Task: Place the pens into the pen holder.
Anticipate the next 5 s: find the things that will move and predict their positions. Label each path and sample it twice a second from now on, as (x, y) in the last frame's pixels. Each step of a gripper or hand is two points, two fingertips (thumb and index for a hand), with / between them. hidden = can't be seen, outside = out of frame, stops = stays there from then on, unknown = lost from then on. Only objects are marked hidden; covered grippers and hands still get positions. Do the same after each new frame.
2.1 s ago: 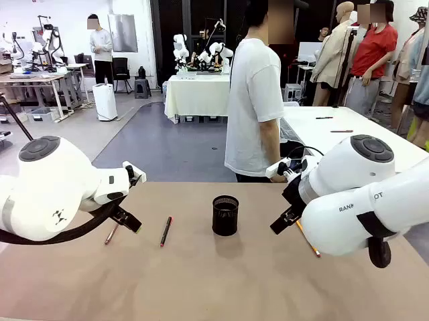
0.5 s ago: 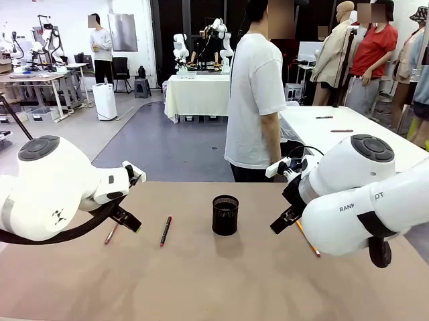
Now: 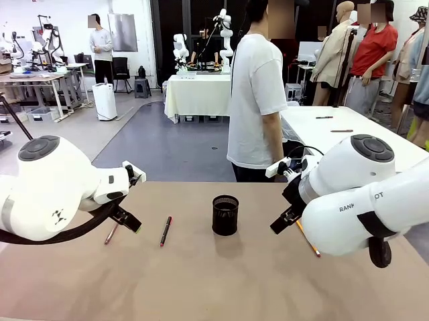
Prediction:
hand on the left: (285, 175)/(281, 179) (287, 171)/(283, 176) (289, 170)/(285, 174) (291, 167)/(287, 172) (291, 167)/(287, 172) (290, 168)/(286, 173) (290, 169)/(286, 173) (289, 170)/(285, 174) (288, 172)/(284, 176) stops
robot's left gripper: (137, 230)/(115, 216) (149, 234)/(130, 217) (165, 224)/(151, 203) (164, 223)/(151, 201) (164, 223)/(151, 202) (163, 236)/(152, 215) (150, 213)/(141, 194) (116, 190)/(110, 172) (99, 174)/(94, 156) (94, 164)/(89, 147) (91, 160)/(86, 143)
robot's right gripper: (295, 214)/(273, 229) (284, 220)/(263, 236) (290, 210)/(272, 224) (292, 206)/(275, 218) (293, 206)/(275, 219) (292, 203)/(274, 214) (292, 192)/(277, 201) (304, 167)/(295, 176) (314, 152)/(307, 160) (331, 140)/(326, 146) (338, 132)/(333, 138)

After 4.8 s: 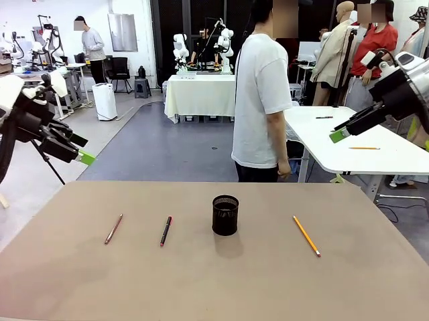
black pen: (324, 118) (324, 118) (324, 118) (324, 118) (324, 118) (324, 118) (322, 117) (309, 120) (295, 116) (300, 115) (319, 118)
hand on the left: (290, 173)/(286, 178) (291, 172)/(287, 176) (291, 171)/(287, 175) (290, 170)/(286, 174) (288, 171)/(284, 175) (281, 173)/(277, 176) (276, 172)/(272, 176) (302, 133)/(301, 139) (306, 123)/(310, 126) (304, 120)/(305, 125) (302, 129)/(302, 134)
hand on the right: outside outside outside outside (287, 126)/(289, 128) (303, 119)/(308, 120) (315, 118)/(322, 118) (300, 120)/(304, 120) (296, 114)/(300, 114) (299, 115)/(304, 115) (316, 119)/(322, 120)
robot's left gripper: (91, 161)/(86, 143) (91, 161)/(85, 144) (91, 161)/(86, 144) (91, 161)/(86, 144) (91, 162)/(85, 145) (103, 170)/(85, 156) (111, 188)/(87, 176) (111, 182)/(86, 170) (124, 209)/(101, 202) (119, 215)/(96, 207) (120, 213)/(96, 205)

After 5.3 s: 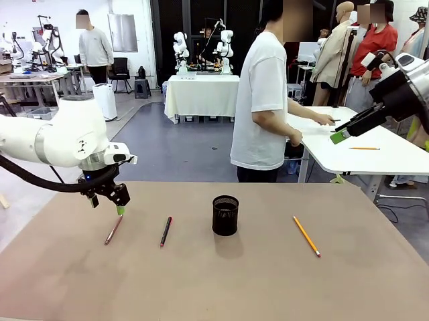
metallic brown pen: (114, 229) (114, 229) (114, 229) (114, 229) (114, 229) (114, 230) (120, 221) (131, 207) (137, 181) (136, 184) (143, 183)
black pen: (332, 120) (337, 128) (316, 118) (300, 110) hidden hidden hidden (295, 105) (298, 101) stops
dark red pen: (342, 131) (340, 131) (319, 120) (302, 111) hidden hidden hidden (295, 107) (291, 108) (293, 108) (296, 110)
yellow pencil: (365, 148) (365, 148) (365, 148) (365, 148) (365, 148) (362, 148) (336, 133) (296, 109) (290, 110) (290, 110) (293, 112)
hand on the left: (301, 136)/(300, 142) (303, 137)/(302, 143) (305, 123)/(306, 128) (306, 111)/(309, 116) (324, 123)/(326, 129) (345, 142)/(351, 144) (332, 134)/(339, 136) (301, 111)/(304, 115) (290, 136)/(287, 143) (283, 175)/(279, 180) (280, 175)/(276, 179)
hand on the right: (328, 122)/(334, 123) (332, 129)/(338, 129) (313, 118)/(318, 119) (297, 109)/(301, 110) outside outside outside (290, 109)/(293, 110) (293, 106)/(295, 111) (294, 107)/(294, 112) (298, 109)/(298, 114)
robot's left gripper: (120, 214)/(97, 206) (128, 219)/(105, 212) (130, 224)/(106, 218) (129, 225)/(106, 220) (124, 227)/(112, 224) (119, 226)/(116, 225) (129, 225)/(127, 225) (139, 199)/(138, 199) (141, 176)/(141, 175) (139, 181)/(140, 179) (145, 180)/(146, 178)

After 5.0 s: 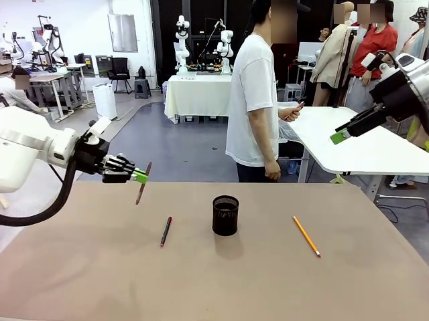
metallic brown pen: (143, 183) (168, 169) (185, 162) (186, 158) (166, 154) (145, 152) stops
black pen: (299, 104) (289, 121) (273, 133) (251, 140) (226, 156) (220, 201) (221, 210) stops
dark red pen: (296, 110) (287, 122) (272, 133) (271, 140) (286, 147) (280, 149) (260, 146) (238, 148) (224, 174) (219, 202) (221, 210)
yellow pencil: (293, 112) (286, 122) (272, 133) (272, 140) (287, 147) (281, 150) (262, 148) (254, 154) (260, 158) (257, 156) (240, 159)
hand on the left: (280, 175)/(276, 179) (279, 156)/(277, 160) (273, 134)/(273, 138) (248, 136)/(247, 141) (220, 146)/(217, 153) (221, 186)/(215, 192) (235, 159)/(233, 165) (234, 143)/(233, 148) (221, 166)/(219, 171) (223, 173)/(221, 181) (236, 151)/(234, 162)
hand on the right: (298, 109)/(298, 114) (291, 119)/(290, 124) (274, 130)/(274, 135) (272, 138)/(273, 144) (286, 145)/(286, 151) (279, 146)/(279, 153) (260, 146)/(261, 153) (252, 150)/(253, 158) (258, 153)/(257, 161) (256, 153)/(254, 160) (248, 154)/(246, 161)
robot's left gripper: (145, 180)/(146, 178) (170, 164)/(170, 162) (191, 157)/(191, 155) (195, 154)/(195, 153) (166, 150)/(165, 149) (147, 148)/(147, 147) stops

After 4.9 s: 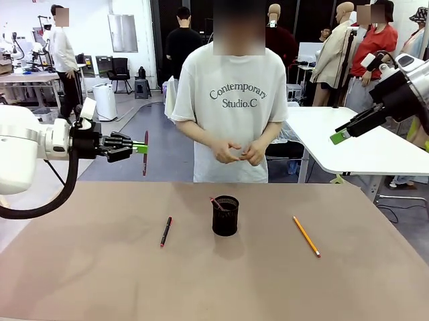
metallic brown pen: (145, 153) (145, 153) (145, 153) (145, 153) (145, 153) (145, 153) (168, 158) (196, 165) (226, 167) (235, 168) (233, 174)
yellow pencil: (244, 155) (224, 175) (214, 192) (219, 205) stops
hand on the left: (240, 147)/(238, 159) (218, 164)/(216, 173) (216, 169)/(214, 176) (243, 156)/(241, 161) (219, 173)/(216, 179) (201, 173)/(200, 178) outside outside outside outside outside
hand on the right: (245, 152)/(242, 159) (261, 163)/(262, 169) (272, 172)/(275, 177) (274, 176)/(277, 181) (279, 177)/(283, 182) (274, 177)/(276, 182) outside outside outside outside outside
robot's left gripper: (147, 149)/(147, 147) (147, 149)/(147, 147) (147, 149)/(147, 147) (147, 149)/(147, 147) (147, 149)/(147, 147) (147, 149)/(147, 147) (148, 150)/(148, 148) (198, 161)/(197, 159) (231, 163)/(230, 162) (236, 164)/(235, 162) (235, 170)/(234, 168)

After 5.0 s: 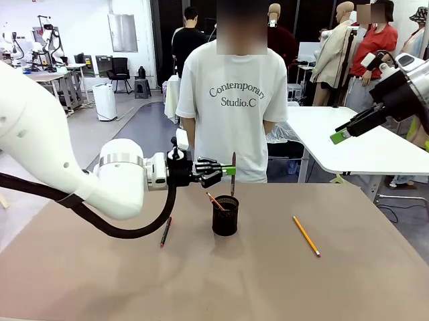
metallic brown pen: (233, 174) (234, 177) (232, 184) (232, 191) (223, 209) stops
robot's left gripper: (235, 170)/(234, 168) (235, 173)/(235, 171) (233, 180)/(232, 178) (233, 187)/(233, 186) (235, 190)/(232, 184) (234, 192)/(227, 180) (233, 192)/(225, 179) (233, 192)/(226, 179) (224, 186)/(217, 174) (189, 172)/(179, 161) (165, 186)/(152, 175)

